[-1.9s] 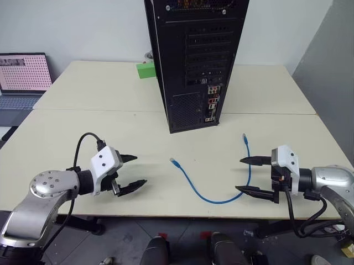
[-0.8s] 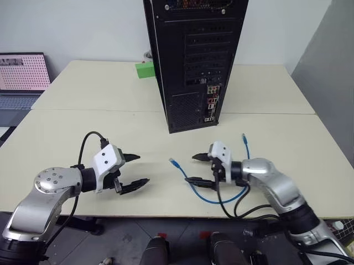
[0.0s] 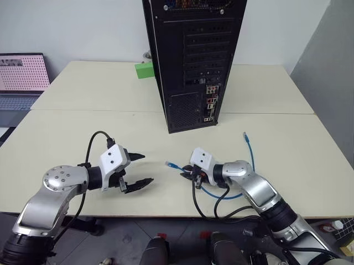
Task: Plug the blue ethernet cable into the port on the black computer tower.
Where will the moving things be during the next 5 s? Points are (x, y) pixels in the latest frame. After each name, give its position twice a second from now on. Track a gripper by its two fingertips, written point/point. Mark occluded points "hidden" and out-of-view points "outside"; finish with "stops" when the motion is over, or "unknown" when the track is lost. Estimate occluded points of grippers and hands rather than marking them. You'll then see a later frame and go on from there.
blue ethernet cable: (221, 175) (224, 169) (225, 167) (225, 166) (225, 166) (225, 166) (227, 165) (229, 165) (231, 165) (234, 165) (237, 165)
left gripper: (145, 156)/(154, 179) (160, 157)/(166, 180) (171, 158)/(175, 178) (172, 164)/(173, 171) (172, 166)/(172, 170) (171, 164)/(172, 176) (173, 163)/(174, 174) (177, 163)/(178, 172) (181, 164)/(182, 169) (187, 162)/(186, 168) (190, 162)/(189, 168)
right gripper: (182, 168)/(180, 174) (186, 167)/(185, 170) (187, 166)/(187, 169) (187, 166)/(187, 169) (188, 166)/(187, 168) (188, 165)/(188, 168) (190, 164)/(190, 168) (197, 163)/(196, 173) (203, 163)/(202, 179) (208, 162)/(205, 179) (202, 164)/(198, 175)

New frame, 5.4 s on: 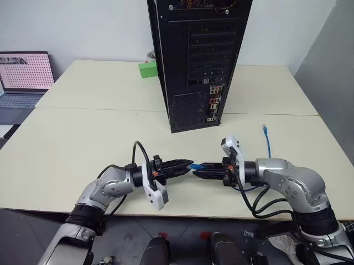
blue ethernet cable: (239, 166) (239, 166) (243, 154) (245, 145) (247, 143) (247, 142) (245, 141) stops
left gripper: (194, 161)/(191, 168) (190, 158)/(190, 170) (177, 138)/(190, 150) (173, 122)/(193, 132) (174, 117)/(194, 127) (174, 117)/(193, 127) (174, 118)/(193, 127) (174, 118)/(193, 127) (174, 118)/(193, 127) (172, 117)/(191, 127) (170, 113)/(189, 124)
right gripper: (197, 165)/(192, 172) (198, 165)/(194, 172) (211, 132)/(207, 136) (216, 111)/(213, 115) (215, 107)/(211, 110) (215, 106)/(211, 109) (213, 105)/(209, 109) (211, 105)/(207, 108) stops

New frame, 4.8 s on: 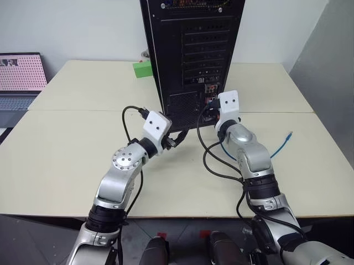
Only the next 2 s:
left gripper: (170, 116)/(189, 128) (171, 109)/(188, 121) (171, 108)/(189, 121) (169, 110)/(186, 123) (160, 117)/(173, 131)
right gripper: (211, 104)/(207, 107) (209, 102)/(205, 105) (207, 101)/(202, 104) (210, 102)/(202, 108) (218, 108)/(200, 124)

